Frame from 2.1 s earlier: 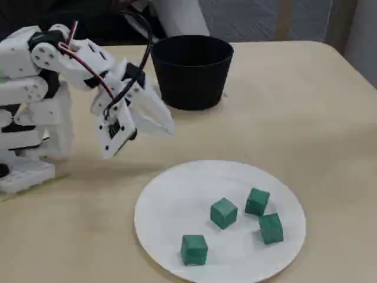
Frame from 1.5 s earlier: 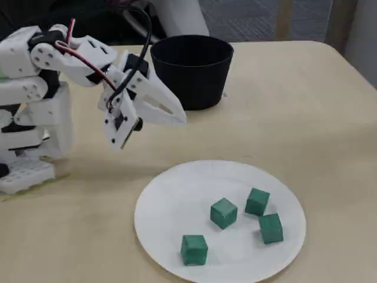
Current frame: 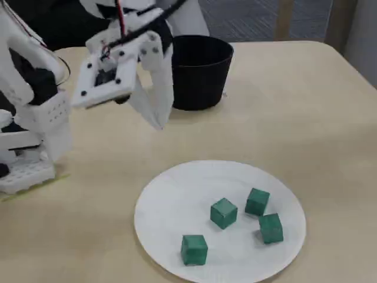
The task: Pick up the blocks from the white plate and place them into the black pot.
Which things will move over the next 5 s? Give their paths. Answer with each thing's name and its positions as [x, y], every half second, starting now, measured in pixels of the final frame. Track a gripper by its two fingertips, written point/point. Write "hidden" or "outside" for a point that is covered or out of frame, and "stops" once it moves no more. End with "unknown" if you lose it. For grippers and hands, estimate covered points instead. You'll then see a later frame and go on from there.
green cube: [194, 250] [194, 250] [194, 250] [194, 250] [194, 250] [194, 250] [194, 250] hidden hidden [247, 7] [203, 11]
gripper: [162, 127]/[162, 127] [147, 173]/[147, 173] [174, 199]/[174, 199] [173, 211]/[213, 209] [170, 228]/[224, 230] [169, 239]/[224, 243] [168, 250]/[211, 255] [180, 251]/[197, 253] [234, 192]/[252, 191] [242, 20]/[252, 11] outside

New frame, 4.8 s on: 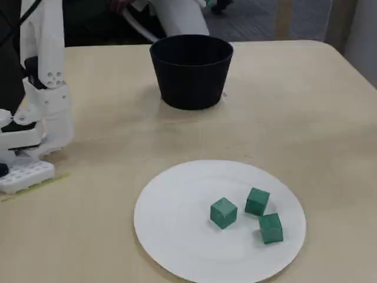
green cube: [206, 0] [199, 27] hidden hidden hidden hidden hidden hidden hidden hidden hidden
green cube: [271, 228] [271, 228] [271, 228] [271, 228] [271, 228] [271, 228] [271, 228] hidden hidden hidden [312, 147]
gripper: [207, 6]/outside [201, 38]/[208, 30] [202, 55]/[220, 37] [232, 60]/[232, 60] [216, 153]/[216, 153] [218, 197]/[251, 198] [235, 215]/[285, 215] [240, 216]/[295, 216] [242, 222]/[301, 224] [255, 229]/[271, 230] [276, 211]/[293, 210]

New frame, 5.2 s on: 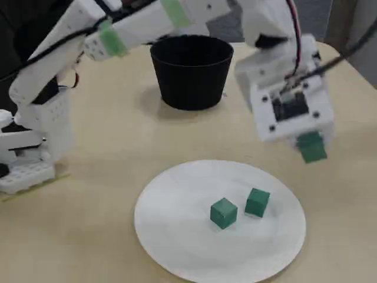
green cube: [312, 147] hidden hidden [192, 45] hidden hidden hidden hidden hidden hidden hidden
gripper: [302, 148]/[320, 143] outside [194, 1]/outside [188, 47]/[195, 39] [187, 52]/[206, 32] [213, 63]/[229, 51] [226, 95]/[277, 79] [227, 124]/[286, 125] [214, 152]/[268, 169] [211, 166]/[266, 193] [218, 181]/[274, 212]

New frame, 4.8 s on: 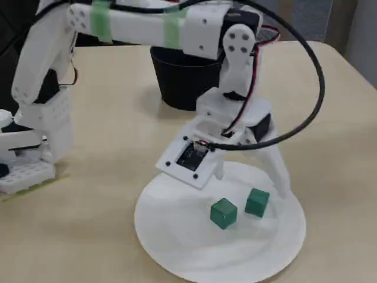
green cube: [257, 202] [257, 202] [256, 202] [253, 196] [281, 162] [311, 56] [236, 21] [202, 15] [196, 29] [190, 44] hidden
gripper: [216, 175]/[273, 205] [218, 187]/[272, 219] [230, 195]/[258, 211] [237, 200]/[250, 207] [277, 184]/[292, 186] [315, 52]/[326, 42] [229, 1]/outside [192, 29]/[200, 24] [189, 43]/[196, 38] [186, 49]/[194, 44] [198, 48]/[198, 48]

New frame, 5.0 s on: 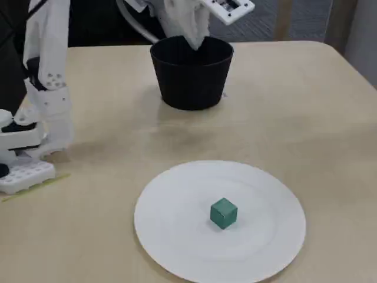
green cube: [224, 213] [224, 213] [224, 213] [224, 213] [224, 213] [224, 213] [231, 207] [250, 191] [265, 179] hidden hidden
gripper: [198, 48]/[198, 48] [263, 67]/[263, 67] [219, 158]/[219, 158] [201, 185]/[203, 188] [188, 187]/[217, 213] [186, 192]/[218, 219] [195, 198]/[221, 218] [204, 206]/[216, 214] [288, 150]/[304, 149] outside outside

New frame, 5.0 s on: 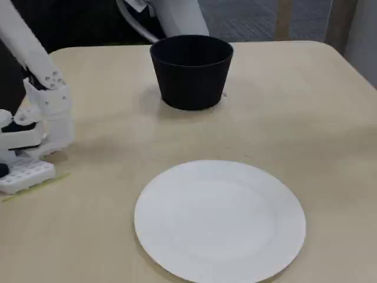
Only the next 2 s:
gripper: outside [194, 43]/[200, 34] [197, 54]/[203, 46] [204, 43]/[204, 42] [224, 42]/[224, 42]

